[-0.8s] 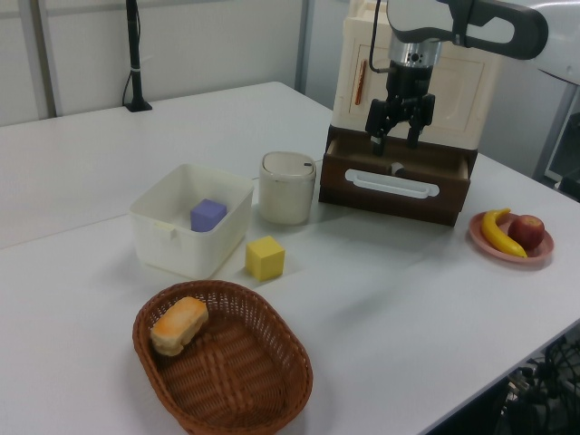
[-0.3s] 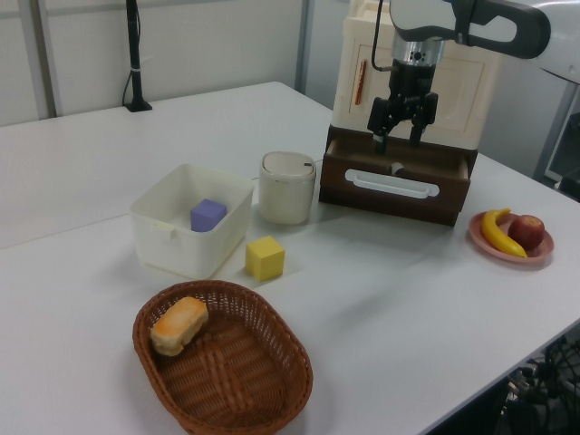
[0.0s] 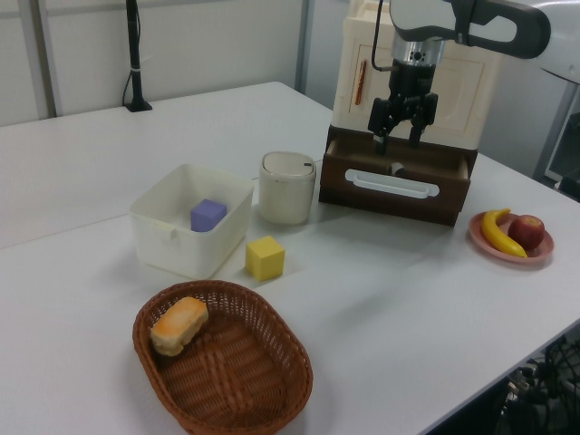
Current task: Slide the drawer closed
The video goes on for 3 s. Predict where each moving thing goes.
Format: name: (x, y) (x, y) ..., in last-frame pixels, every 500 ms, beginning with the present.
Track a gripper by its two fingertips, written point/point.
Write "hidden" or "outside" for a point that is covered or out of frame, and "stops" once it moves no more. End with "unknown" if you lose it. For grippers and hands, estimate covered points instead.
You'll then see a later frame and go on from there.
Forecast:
brown drawer with white handle: (396, 176) (396, 176) (396, 176) (396, 176) (398, 169) (400, 159) (401, 157)
gripper: (413, 146)/(381, 153) (402, 155)/(390, 158) (392, 180)/(391, 180) (380, 203)/(380, 203) (386, 198)/(385, 198) (404, 178)/(404, 178) (403, 174)/(403, 174)

